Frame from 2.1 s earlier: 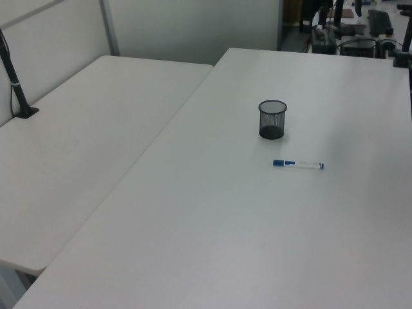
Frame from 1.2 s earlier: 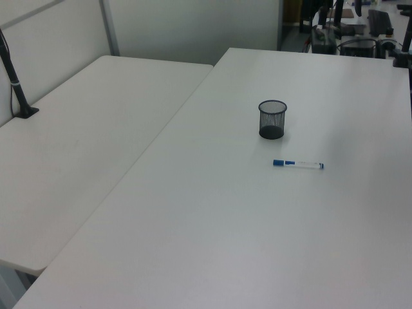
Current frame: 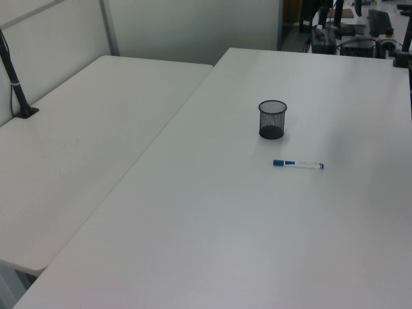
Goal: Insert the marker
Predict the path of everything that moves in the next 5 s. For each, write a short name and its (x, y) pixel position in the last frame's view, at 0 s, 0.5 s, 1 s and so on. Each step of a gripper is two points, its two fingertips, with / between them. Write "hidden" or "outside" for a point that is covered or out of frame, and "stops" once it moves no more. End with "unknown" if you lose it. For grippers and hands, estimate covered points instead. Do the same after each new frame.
gripper: (322, 25)/(308, 33) (324, 26)/(310, 34) (326, 27)/(312, 36) (326, 28)/(312, 36) (325, 31)/(312, 39) (321, 40)/(311, 47) (319, 55)/(310, 63) (313, 80)/(306, 90) (297, 111)/(289, 123) (289, 136)/(281, 151) (287, 153)/(281, 169)

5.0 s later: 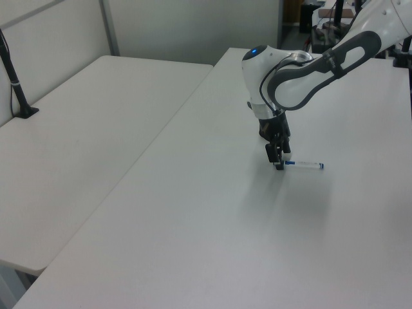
blue and white marker: (298, 164) (298, 164) (297, 160) (294, 142) (287, 109) (274, 86) (258, 95) (255, 95) (256, 88) (259, 84) (261, 84)
gripper: (287, 154)/(281, 169) (286, 159)/(283, 167) (285, 160)/(284, 164) (281, 141)/(280, 145) (281, 97)/(278, 100) (267, 76)/(263, 78) (251, 83)/(247, 85) (248, 85)/(245, 86) (251, 76)/(247, 77) (252, 71)/(249, 72) (254, 71)/(251, 74)

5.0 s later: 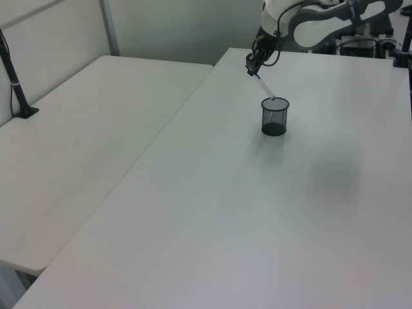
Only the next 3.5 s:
blue and white marker: (261, 84) (261, 90) (264, 96) (271, 111) stops
gripper: (254, 72)/(251, 74) (254, 80)/(251, 82) (255, 86)/(252, 88) (256, 89)/(252, 93) (262, 86)/(256, 92) (298, 64)/(286, 76) (333, 35)/(325, 44) (329, 41)/(321, 51)

